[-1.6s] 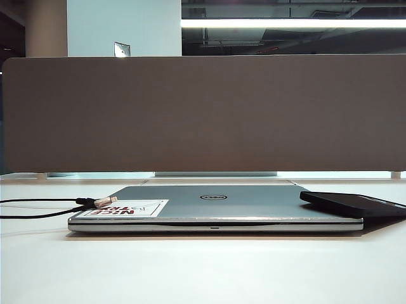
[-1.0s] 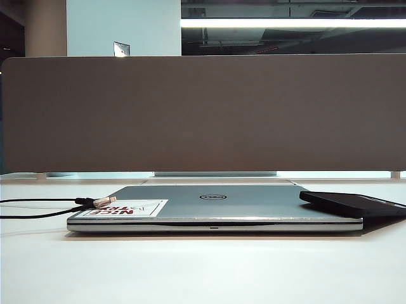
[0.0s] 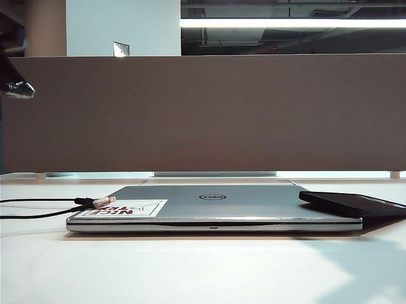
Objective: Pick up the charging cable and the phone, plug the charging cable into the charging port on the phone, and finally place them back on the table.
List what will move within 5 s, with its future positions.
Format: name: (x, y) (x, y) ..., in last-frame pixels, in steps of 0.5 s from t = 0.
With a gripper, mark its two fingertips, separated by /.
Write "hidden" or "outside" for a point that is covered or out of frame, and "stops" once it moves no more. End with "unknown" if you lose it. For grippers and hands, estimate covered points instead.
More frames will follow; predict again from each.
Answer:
robot's left gripper: (28, 93)/(30, 93) (60, 131)/(61, 132) (55, 164)/(63, 181) (54, 167)/(60, 187) (56, 194)/(60, 215) (75, 194)/(78, 216) (78, 193)/(82, 215) (73, 195)/(75, 216) (64, 196)/(67, 217) (66, 195)/(70, 215) (68, 202)/(72, 222)

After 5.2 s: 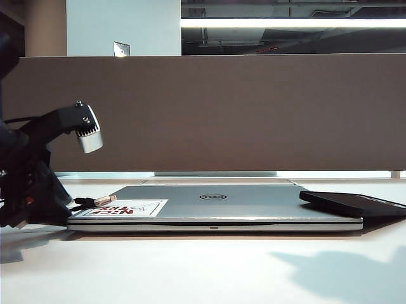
black charging cable: (62, 209) (61, 173) (60, 138) (58, 102) (66, 104) (71, 106) stops
robot's left gripper: (69, 204)/(73, 225) (72, 213)/(73, 216) (83, 160)/(84, 161) (126, 69)/(128, 68) (152, 65)/(154, 63) (151, 78)/(153, 76) stops
robot's right gripper: outside outside outside outside outside (404, 75)/(405, 76) (368, 115)/outside (360, 155)/outside (348, 174)/(396, 212) (350, 188)/(397, 226) (339, 191)/(382, 230)

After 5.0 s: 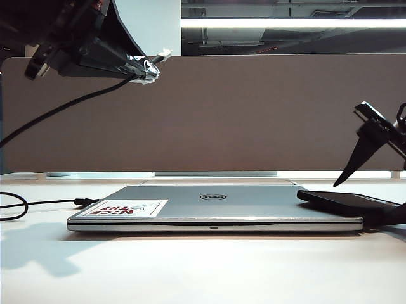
black charging cable: (72, 106) (72, 106) (72, 106) (72, 106) (72, 106) (72, 106) (72, 106) (72, 105) (75, 103) (80, 99) (82, 119)
black smartphone: (352, 203) (349, 202) (337, 193) (326, 178) (356, 158) (389, 165) (393, 195) (389, 202) (354, 133) (303, 30) (262, 32)
robot's left gripper: (152, 77)/(155, 75) (152, 77)/(155, 75) (152, 77)/(155, 75) (152, 76)/(155, 75) (152, 76)/(155, 75) (153, 76)/(155, 74) (154, 75)/(156, 73) (154, 75)/(156, 73) (154, 75)/(156, 73) (191, 55)/(194, 52) (201, 71)/(203, 68)
robot's right gripper: (339, 191)/(382, 230) (337, 190)/(379, 230) (348, 205)/(374, 228) (346, 187)/(351, 191) (381, 142)/(387, 145) outside outside (400, 207)/outside (391, 190)/(395, 190) (280, 31)/(282, 34) (247, 32)/(248, 36)

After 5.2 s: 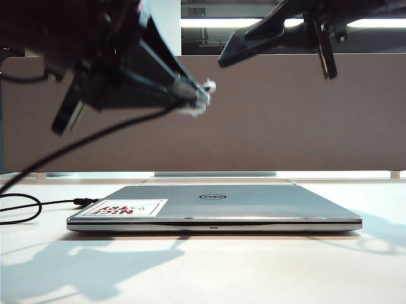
black charging cable: (82, 144) (87, 182) stops
black smartphone: (256, 39) (239, 92) (222, 98) (217, 114) (218, 113) (213, 114) (214, 119) (215, 122) (216, 123) (215, 122) (213, 124)
robot's left gripper: (202, 103)/(205, 100) (190, 160)/(193, 157) (195, 152)/(198, 148) (197, 149)/(199, 145) stops
robot's right gripper: (246, 39)/(247, 43) (234, 90)/(235, 93) (224, 96)/(225, 100) (216, 113)/(217, 117) (217, 110)/(218, 114) (210, 110)/(211, 114) (209, 118)/(210, 121) (210, 120)/(211, 124) (211, 122)/(212, 126) stops

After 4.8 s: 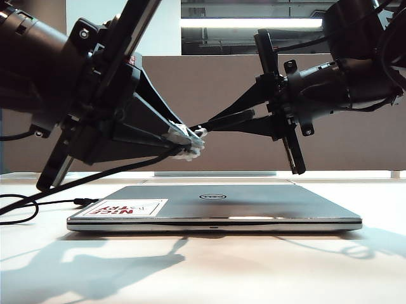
black charging cable: (88, 179) (88, 181) (88, 181) (91, 193) (97, 198) (107, 200) (140, 226) (173, 252) (190, 266) (191, 267) (195, 266)
black smartphone: (216, 124) (209, 124) (207, 126) (207, 128) (218, 126) (239, 122) (305, 129) (354, 134) (368, 158) (370, 179) (372, 192)
robot's left gripper: (197, 149)/(199, 145) (197, 152)/(199, 148) (197, 152)/(199, 148) (197, 152)/(199, 149) (192, 154)/(204, 137) (204, 118)/(207, 113) (195, 93)/(197, 91) (194, 87)/(196, 85) stops
robot's right gripper: (211, 124)/(212, 128) (202, 124)/(203, 128) (201, 125)/(203, 128) (200, 126)/(202, 130) (215, 126)/(217, 130) (233, 116)/(234, 120) (293, 125)/(295, 128) (346, 137)/(349, 139) (356, 159)/(359, 162) (357, 181)/(360, 183) (356, 192)/(377, 205)

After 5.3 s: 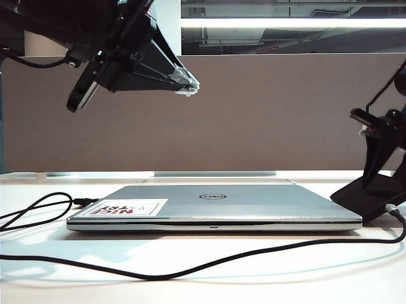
black smartphone: (374, 198) (369, 209) stops
robot's left gripper: (194, 89)/(196, 86) (194, 88)/(196, 85) (184, 69)/(186, 67) (139, 107)/(141, 105) (132, 140)/(134, 138) (129, 153)/(131, 152) (40, 79)/(42, 78) outside outside stops
robot's right gripper: (366, 193)/(386, 204) (383, 139)/(384, 140) (360, 41)/(361, 41) (405, 11)/outside outside outside outside stops

